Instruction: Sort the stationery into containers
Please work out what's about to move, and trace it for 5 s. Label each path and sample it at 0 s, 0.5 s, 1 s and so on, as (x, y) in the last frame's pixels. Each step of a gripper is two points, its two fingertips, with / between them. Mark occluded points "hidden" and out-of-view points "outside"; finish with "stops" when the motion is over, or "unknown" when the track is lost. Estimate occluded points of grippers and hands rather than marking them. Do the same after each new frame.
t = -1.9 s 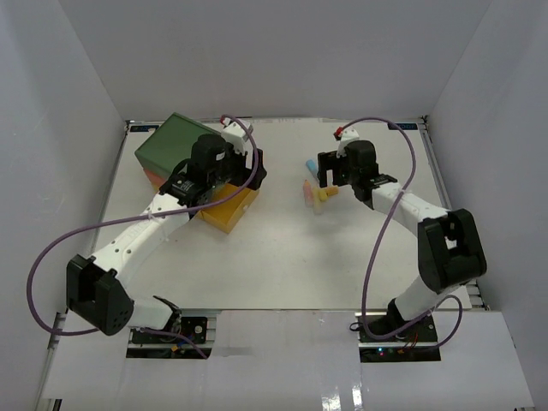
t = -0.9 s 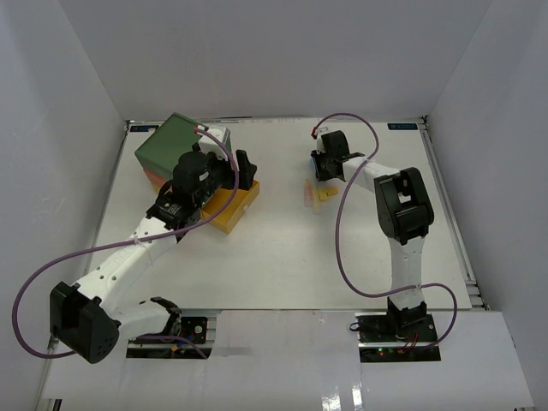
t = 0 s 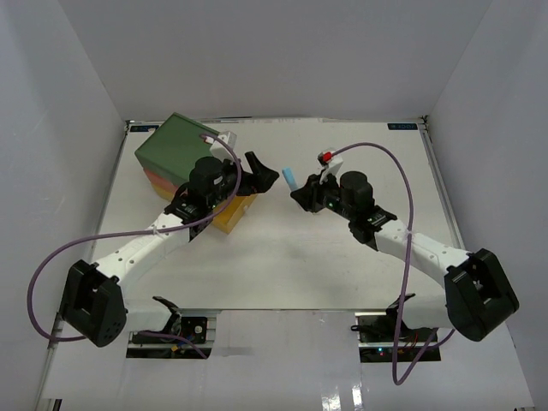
blue highlighter: (291, 181) (292, 198) (285, 202) hidden (238, 202) (238, 202) hidden hidden hidden hidden hidden
robot's left gripper: (256, 175)/(278, 174) (281, 185)/(297, 183) (284, 185)/(290, 185) (242, 164)/(248, 166) (231, 171)/(251, 181) (256, 166)/(281, 167) (286, 183)/(309, 184) (296, 189)/(316, 192) (296, 192)/(311, 194) (296, 194)/(309, 197) (296, 199)/(302, 202)
robot's right gripper: (292, 192)/(298, 189) (289, 198)/(293, 196) (284, 206)/(300, 197) (298, 209)/(319, 199) (310, 211)/(335, 204) (333, 204)/(360, 202) (336, 212)/(363, 212) (336, 217)/(363, 217) (335, 218)/(362, 217) (333, 220)/(360, 219) (332, 223)/(358, 221)

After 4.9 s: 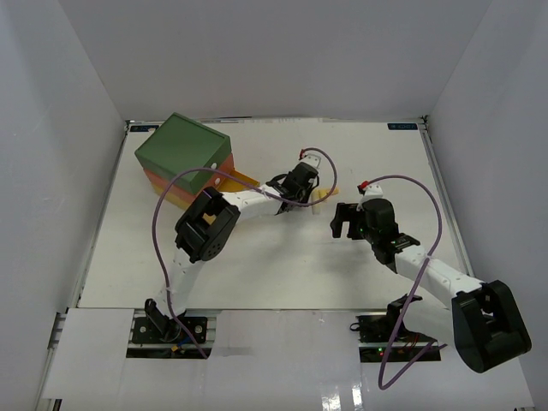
pink-orange highlighter: hidden hidden (299, 195) (299, 200) (300, 205) (299, 207) (302, 202) (308, 195) (309, 192) (306, 194) (304, 194)
robot's left gripper: (298, 196)/(305, 198) (289, 203)/(295, 207) (292, 199)/(297, 204) (294, 198)/(299, 204) (296, 203)/(301, 209) (296, 204)/(300, 210) (295, 201)/(300, 208) (289, 198)/(302, 216) (280, 189)/(291, 211) (293, 195)/(298, 217) (301, 193)/(305, 214)
robot's right gripper: (332, 223)/(358, 221) (327, 216)/(352, 212) (314, 200)/(333, 193) (303, 201)/(315, 197) (300, 196)/(311, 194) (299, 196)/(306, 195) (299, 197)/(301, 197) (305, 196)/(307, 195) (309, 190)/(310, 188) (306, 191)/(306, 188) (303, 195)/(303, 192)

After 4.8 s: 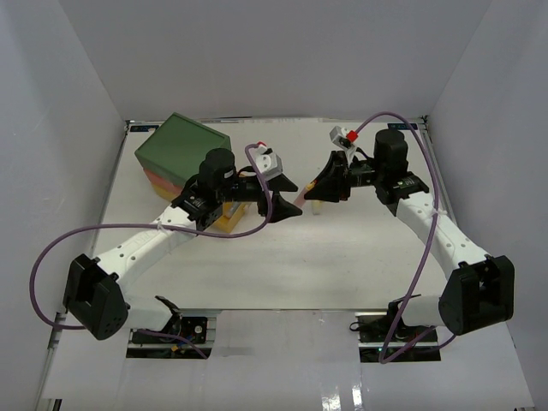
pink-orange highlighter: (304, 194) (304, 194) (304, 194) (303, 193) (303, 191) (285, 189) (260, 187) (253, 186) stops
robot's left gripper: (299, 190)/(303, 212) (302, 195)/(306, 213) (305, 200)/(308, 212) (308, 203)/(308, 207) (307, 202)/(308, 206) (284, 195)/(287, 198) (255, 195)/(259, 197) (250, 195)/(254, 197) stops
robot's right gripper: (304, 194)/(303, 191) (303, 195)/(302, 192) (302, 195)/(301, 191) (302, 194)/(301, 190) (303, 205)/(301, 186) (321, 188)/(334, 176) (327, 180)/(347, 181) (326, 178)/(342, 181) (327, 185)/(342, 189) (329, 188)/(343, 192) (331, 194)/(344, 197)

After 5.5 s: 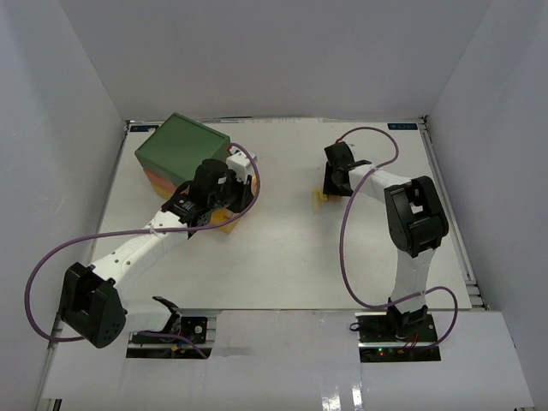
pink-orange highlighter: (253, 187) (253, 187) (255, 188) (260, 190) (259, 189) (258, 187) (257, 186) (257, 183) (257, 180) (258, 177) (259, 175)
orange highlighter cap: (333, 197) (334, 195) (337, 193) hidden hidden hidden (262, 158) stops
robot's left gripper: (251, 196)/(254, 198) (251, 197)/(255, 199) (256, 200)/(259, 203) (265, 202)/(268, 205) (263, 198)/(267, 201) (261, 195)/(265, 198) (260, 194)/(264, 197) (260, 194)/(264, 197) (261, 191)/(264, 194) (264, 187)/(268, 190) (268, 184)/(271, 186)
robot's right gripper: (329, 192)/(341, 193) (332, 191)/(339, 191) (333, 182)/(339, 183) (286, 146)/(293, 146) (261, 156)/(267, 155) (262, 155)/(269, 154) (259, 155)/(266, 155) (256, 159)/(263, 159) (255, 161)/(262, 160) (255, 157)/(262, 157) (258, 156)/(264, 155)

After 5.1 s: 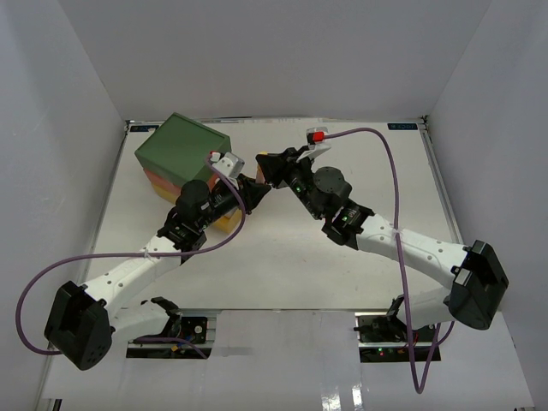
pink-orange highlighter: (259, 175) (260, 176) (262, 176) (263, 176) (264, 177) (265, 177) (268, 176) (267, 175) (266, 176) (260, 189) (257, 193)
orange highlighter cap: (263, 158) (265, 158) (266, 160) (268, 161) (268, 161) (269, 162) (272, 162) (271, 160) (270, 162) (264, 175) (263, 178)
robot's left gripper: (268, 183)/(271, 186) (268, 183)/(271, 186) (269, 181)/(272, 184) (269, 182)/(273, 184) (269, 182)/(273, 185) (270, 182)/(273, 184) (271, 181)/(275, 184) (271, 177)/(274, 180) (270, 183)/(274, 186) (261, 203)/(264, 206) (263, 201)/(266, 203)
robot's right gripper: (258, 156)/(265, 155) (259, 158)/(266, 156) (262, 158)/(269, 156) (263, 161)/(270, 160) (261, 162)/(268, 161) (264, 165)/(270, 163) (266, 167)/(272, 165) (265, 165)/(271, 163) (265, 166)/(272, 165) (256, 184)/(262, 182) (254, 189)/(270, 185)

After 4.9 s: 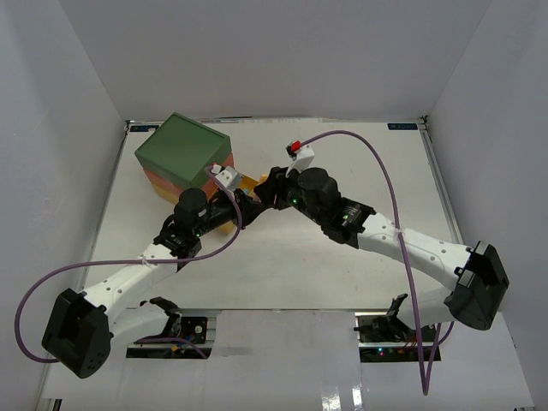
pink-orange highlighter: (257, 194) (258, 190) (260, 188) (249, 176) hidden (229, 202) (229, 202) (229, 202) (229, 202) hidden hidden
orange highlighter cap: (263, 180) (262, 174) (264, 176) (252, 165) hidden hidden hidden hidden hidden hidden hidden
yellow highlighter: hidden (316, 201) (316, 201) (316, 201) (316, 201) (316, 201) hidden hidden hidden (297, 190) (291, 186)
robot's left gripper: (263, 202)/(266, 204) (264, 195)/(267, 197) (266, 198)/(269, 200) (252, 187)/(256, 188) (233, 185)/(238, 187) (228, 184)/(246, 191) (233, 169)/(258, 177) (233, 180)/(257, 186) (235, 181)/(259, 187) (243, 192)/(264, 191) (261, 193)/(280, 189)
robot's right gripper: (256, 188)/(268, 184) (254, 177)/(274, 171) (264, 156)/(291, 150) (314, 171)/(342, 164) (322, 202)/(350, 196) (321, 209)/(348, 203) (312, 214)/(335, 211) (310, 214)/(326, 212) (312, 209)/(319, 209) (308, 211)/(315, 211) (288, 202)/(294, 200)

